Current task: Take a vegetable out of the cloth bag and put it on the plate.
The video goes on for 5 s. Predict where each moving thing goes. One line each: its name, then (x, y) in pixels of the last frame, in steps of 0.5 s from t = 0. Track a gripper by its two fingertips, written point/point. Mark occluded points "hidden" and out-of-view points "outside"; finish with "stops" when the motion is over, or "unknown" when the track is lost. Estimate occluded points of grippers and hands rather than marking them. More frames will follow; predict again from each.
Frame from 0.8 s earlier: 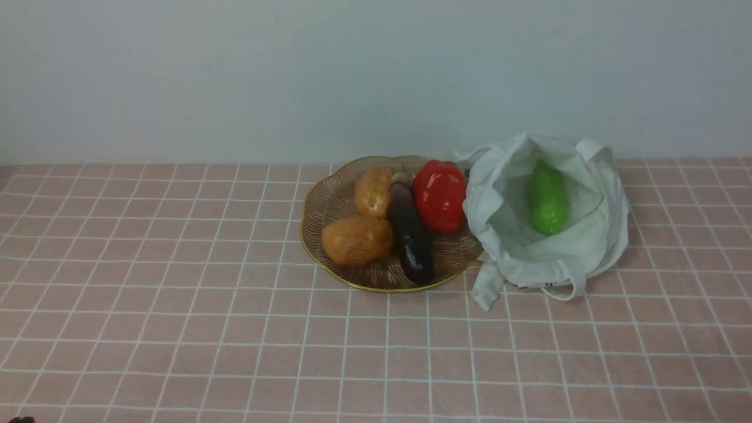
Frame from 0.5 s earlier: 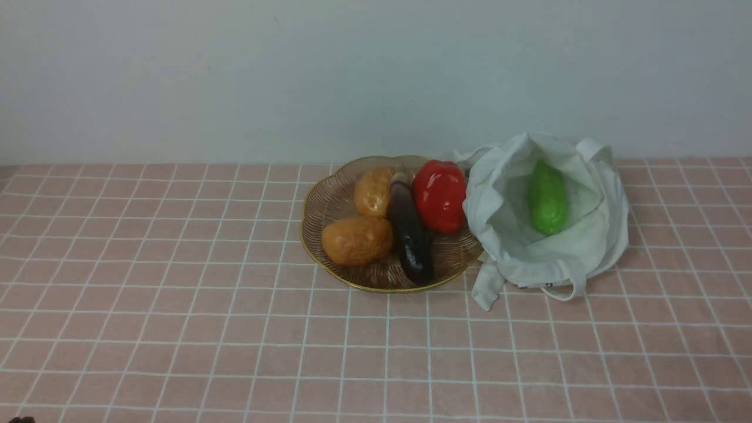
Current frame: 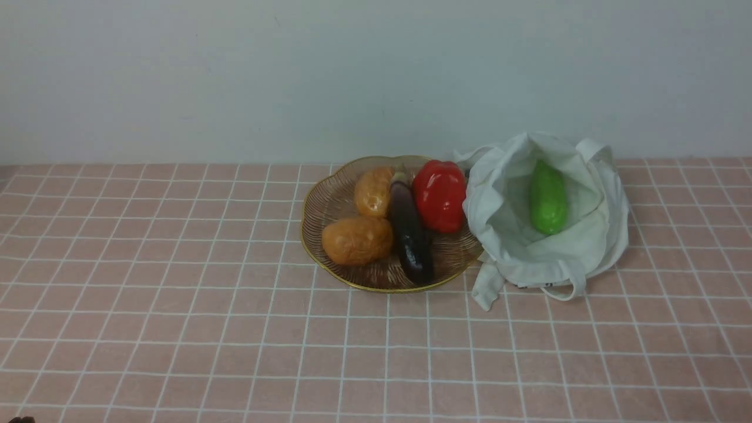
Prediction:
green cucumber: (548, 197) (548, 197) (548, 197) (548, 197) (548, 197) (562, 196) (586, 193) (611, 191) (535, 194) (434, 198) (418, 215)
robot's right gripper: outside outside outside outside (583, 253)/(585, 253) (543, 206)/(554, 206) (517, 203)/(559, 204) (577, 211)/(613, 206) (518, 172)/(554, 171) (403, 205)/(433, 195) (409, 243)/(440, 234)

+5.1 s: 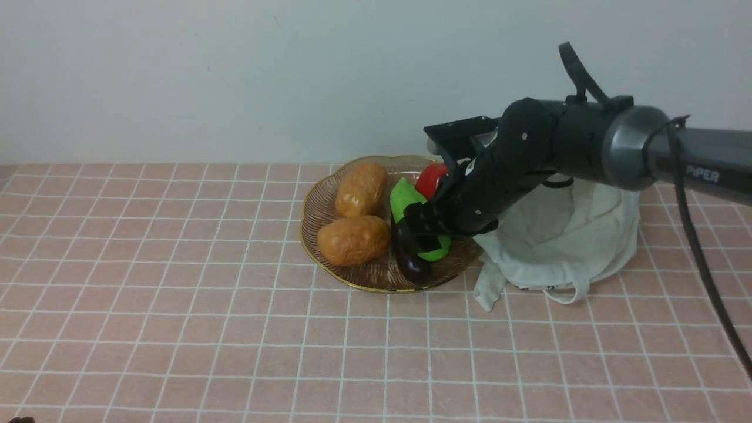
robot's right gripper: (408, 245)/(444, 234) (420, 92)/(471, 71) (641, 145)/(643, 144) (657, 285)/(657, 285) (653, 322)/(653, 322) outside outside stops

